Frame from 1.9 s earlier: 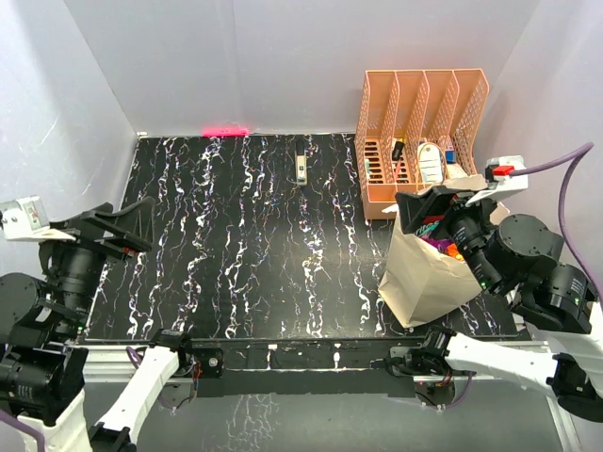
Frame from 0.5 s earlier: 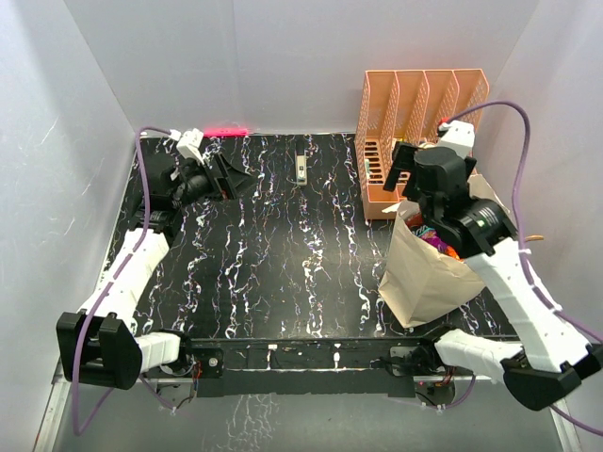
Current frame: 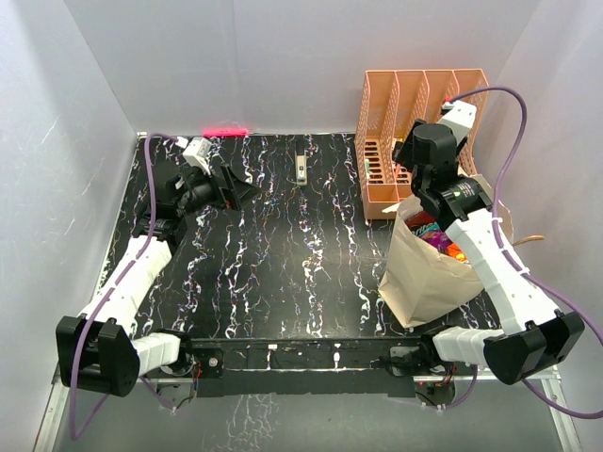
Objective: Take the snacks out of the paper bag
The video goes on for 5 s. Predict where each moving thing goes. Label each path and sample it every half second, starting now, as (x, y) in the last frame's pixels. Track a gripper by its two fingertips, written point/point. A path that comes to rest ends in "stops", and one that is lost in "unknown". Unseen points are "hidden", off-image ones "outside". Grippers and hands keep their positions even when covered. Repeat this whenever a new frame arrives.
paper bag: (443, 254) (443, 254) (434, 255) (425, 255) (426, 255) (426, 255) (426, 255) (426, 255) (422, 254) (410, 251) (406, 251)
orange snack packet: (458, 250) (458, 250) (446, 247) (434, 244) (435, 243) (435, 243) (435, 243) (435, 243) (432, 242) (422, 237) (418, 237)
brown Kettle chips bag: hidden hidden hidden hidden hidden (456, 266) (456, 266) (456, 266) (451, 265) (432, 262) (429, 260)
purple snack packet: (437, 245) (437, 245) (422, 245) (406, 246) (406, 246) (406, 246) (406, 246) (406, 246) (404, 246) (396, 245) (393, 245)
red snack packet: (418, 232) (418, 232) (403, 235) (386, 239) (386, 238) (386, 237) (386, 237) (386, 237) (383, 237) (373, 237) (371, 237)
robot's left gripper: (239, 185)/(260, 189) (239, 185)/(260, 189) (240, 185)/(261, 189) (240, 186)/(261, 189) (239, 187)/(260, 189) (239, 188)/(260, 190) (239, 192)/(261, 192) (239, 193)/(261, 194) stops
robot's right gripper: (411, 146)/(431, 154) (397, 162)/(400, 162) (364, 189)/(364, 188) (330, 224)/(333, 220) (369, 231)/(397, 217) (501, 208)/(545, 223) (487, 206)/(520, 226) (479, 204)/(494, 213) (456, 189)/(485, 200) (442, 174)/(457, 179) (422, 180)/(433, 184)

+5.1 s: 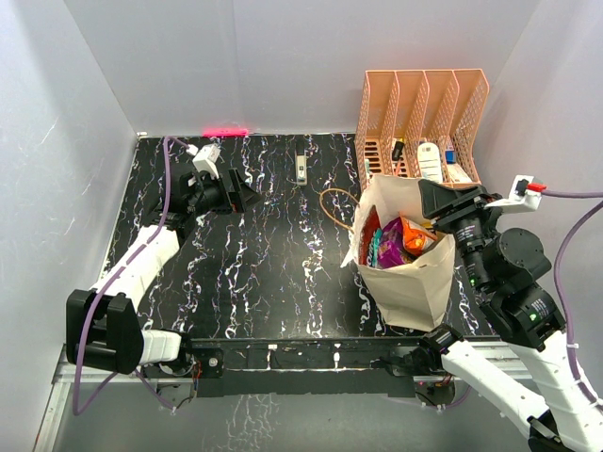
paper bag: (405, 250) (401, 250) (409, 251) (418, 253) (418, 253) (418, 253) (418, 253) (418, 253) (418, 253) (417, 253) (405, 251)
brown Kettle chips bag: (428, 259) hidden (430, 263) (441, 262) (441, 262) (441, 262) hidden hidden hidden hidden hidden
robot's right gripper: (421, 179)/(430, 183) (412, 175)/(417, 179) (409, 174)/(416, 180) (429, 187)/(444, 191) (460, 204)/(478, 207) (444, 206)/(460, 207) (437, 209)/(460, 213) (420, 203)/(439, 206) (433, 190)/(453, 194) (431, 186)/(439, 187) (406, 177)/(407, 177)

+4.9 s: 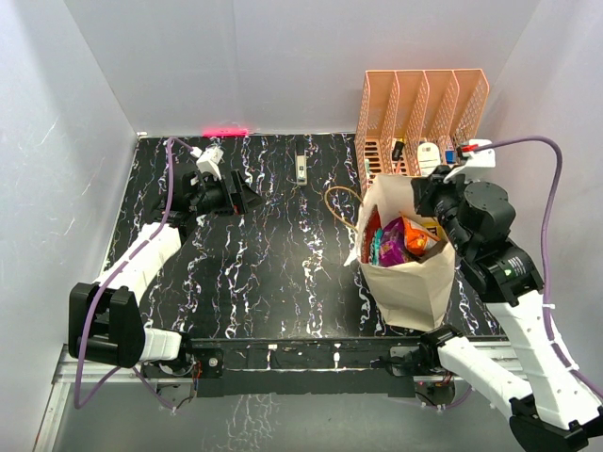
paper bag: (408, 251) (386, 251) (386, 252) (385, 253) (376, 257) (361, 266) (361, 261) (355, 269) (344, 285) (351, 289) (356, 282)
orange snack packet: (419, 236) (392, 234) (391, 235) (389, 236) (378, 235) hidden hidden hidden (295, 288) (283, 319) (282, 318)
purple snack packet: (394, 245) (376, 247) (376, 247) (374, 248) (367, 250) hidden (357, 266) (354, 266) hidden hidden (328, 266)
red snack packet: (372, 237) (354, 242) (354, 242) (352, 243) (345, 248) (329, 263) (333, 264) (334, 268) hidden hidden hidden
robot's left gripper: (244, 202)/(264, 200) (244, 202)/(262, 195) (278, 226)/(292, 217) (295, 221)/(295, 221) (287, 245)/(287, 245) (275, 264)/(275, 264) (261, 270)/(273, 268) (255, 243)/(276, 245) (245, 263)/(268, 259) (258, 273)/(278, 267) (252, 296)/(269, 283)
robot's right gripper: (413, 178)/(414, 178) (357, 174)/(357, 174) (343, 195)/(343, 195) (342, 195)/(342, 194) (330, 186)/(331, 186) (281, 229)/(281, 229) (308, 248)/(308, 248) (271, 241)/(271, 241) (283, 244)/(283, 244) (313, 235)/(313, 234) (320, 199)/(320, 199)

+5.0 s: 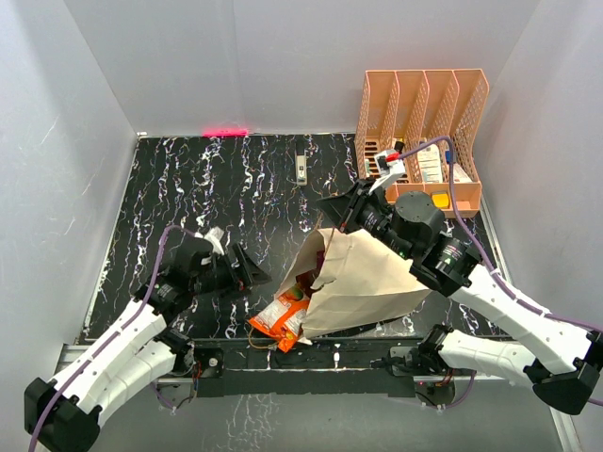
paper bag: (356, 282) (356, 282) (358, 277) (360, 272) (363, 267) stops
orange snack packet: (282, 318) (282, 318) (287, 302) (288, 276) (262, 224) (212, 187) (218, 190) (219, 202) (219, 204) stops
brown Kettle chips bag: (319, 280) (319, 280) (331, 274) (347, 266) (362, 254) stops
purple snack packet: (328, 266) (328, 266) (333, 265) (339, 265) (348, 264) stops
robot's left gripper: (252, 290)/(270, 279) (253, 327)/(270, 311) (272, 314)/(273, 313) (277, 261)/(277, 261) (252, 215)/(252, 215) (206, 156)/(206, 156) (203, 180)/(203, 180) (194, 207)/(203, 196) (206, 200)/(224, 191) (244, 225)/(253, 221) (330, 274)/(344, 278)
robot's right gripper: (319, 199)/(319, 199) (323, 197)/(323, 197) (326, 198)/(327, 198) (368, 196)/(369, 196) (402, 195)/(402, 194) (403, 198)/(404, 197) (399, 199)/(400, 199) stops

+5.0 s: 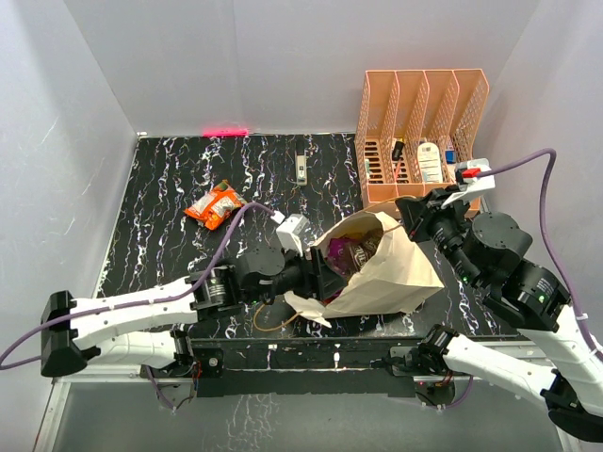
brown Kettle chips bag: (362, 254) (362, 254) (362, 254) (359, 256) (338, 268) (262, 244) (247, 225) (207, 198) (167, 218) (155, 226) (156, 218)
robot's left gripper: (331, 273)/(345, 277) (342, 255)/(358, 256) (360, 256)/(366, 256) (363, 249)/(363, 249) (336, 234)/(336, 234) (256, 212)/(256, 212) (240, 182)/(240, 182) (197, 161)/(197, 161) (143, 182)/(143, 182) (139, 200)/(139, 200) (146, 187)/(164, 166)

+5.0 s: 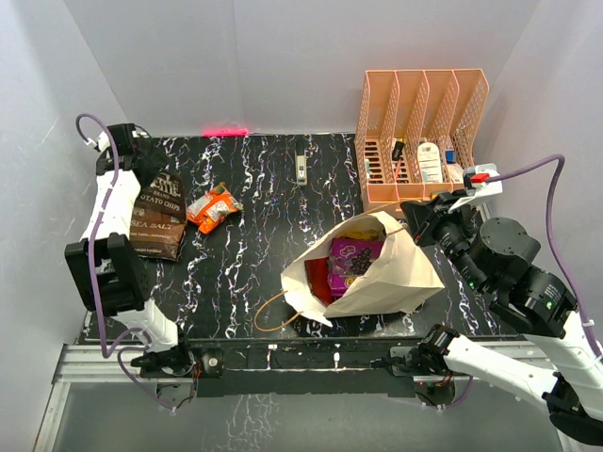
paper bag: (365, 267) (365, 267) (365, 267) (371, 265) (373, 264) (376, 263) (380, 262) (385, 260) (387, 258) (383, 259) (377, 262)
purple snack packet: (354, 265) (354, 265) (354, 265) (362, 261) (365, 260) (367, 257) (370, 254) (376, 250) (382, 252) (384, 259) (379, 260)
red snack packet: (323, 279) (323, 279) (323, 279) (329, 276) (333, 275) hidden hidden hidden hidden (354, 262) (351, 258)
robot's left gripper: (146, 187)/(165, 165) (205, 199)/(226, 185) (267, 235)/(286, 232) (297, 249)/(313, 249) (333, 273)/(340, 276) (307, 269)/(325, 272) (312, 266)/(332, 269) (329, 263)/(334, 264) (342, 258)/(342, 258) (340, 247)/(340, 247) (343, 204)/(343, 204)
robot's right gripper: (402, 200)/(403, 200) (402, 200)/(403, 200) (412, 209)/(413, 209) (436, 202)/(437, 202) (435, 202)/(436, 202) (433, 204)/(434, 204) (433, 206)/(434, 206) (434, 205)/(435, 205) (430, 209)/(431, 209) (430, 209)/(431, 209) (425, 210)/(426, 210)

